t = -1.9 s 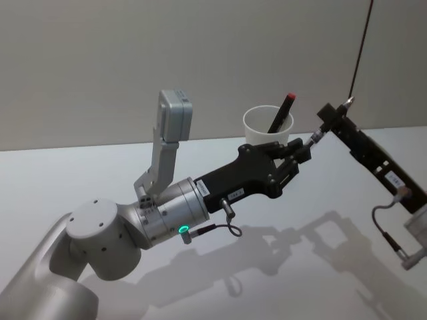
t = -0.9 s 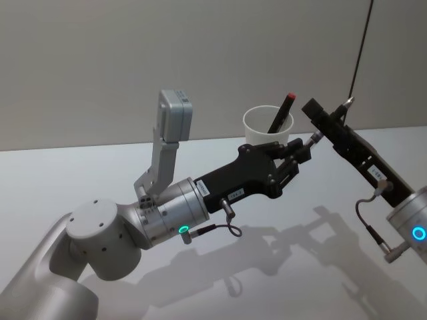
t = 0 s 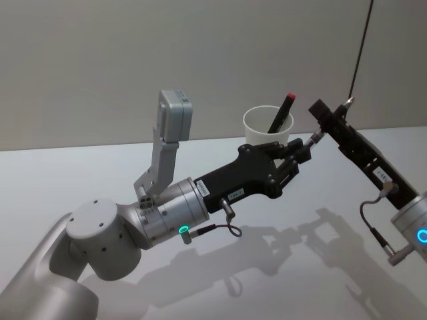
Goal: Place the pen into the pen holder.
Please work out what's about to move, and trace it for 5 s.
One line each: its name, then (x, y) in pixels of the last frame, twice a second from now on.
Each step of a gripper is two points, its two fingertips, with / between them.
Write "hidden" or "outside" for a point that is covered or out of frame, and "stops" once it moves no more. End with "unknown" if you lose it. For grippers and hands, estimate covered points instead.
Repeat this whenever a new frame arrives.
black pen with silver tip: (317, 135) (317, 135) (317, 134) (318, 134) (325, 133) (332, 132) (343, 114) (332, 86) (314, 78) (298, 78) (288, 91)
robot's left gripper: (303, 148)/(308, 153) (303, 148)/(308, 153) (303, 148)/(308, 153) (299, 141)/(317, 158) (292, 136)/(323, 165) stops
robot's right gripper: (317, 104)/(335, 115) (323, 108)/(331, 112) (327, 111)/(330, 113) (327, 111)/(330, 113) (328, 111)/(331, 113) (342, 109)/(345, 110) (360, 90)/(365, 90) (339, 61)/(345, 60) (315, 53)/(321, 51) (299, 52)/(305, 51) (280, 64)/(286, 63)

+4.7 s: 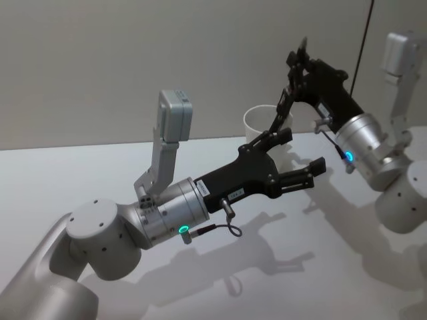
black pen with silver tip: (292, 79) (285, 98) (279, 117) (273, 136) stops
robot's left gripper: (292, 136)/(323, 165) (292, 136)/(323, 165) (292, 136)/(323, 165) (292, 136)/(323, 165) (292, 136)/(323, 165) (285, 136)/(317, 164) (258, 133)/(294, 159) (228, 127)/(266, 151) (199, 119)/(240, 142) (178, 112)/(221, 134) (177, 112)/(220, 134)
robot's right gripper: (291, 55)/(297, 54) (275, 69)/(281, 67) (261, 74)/(282, 69) (258, 75)/(296, 65) (295, 75)/(336, 68) (303, 85)/(345, 77) (315, 114)/(359, 103) (327, 143)/(372, 129) (328, 148)/(374, 134) stops

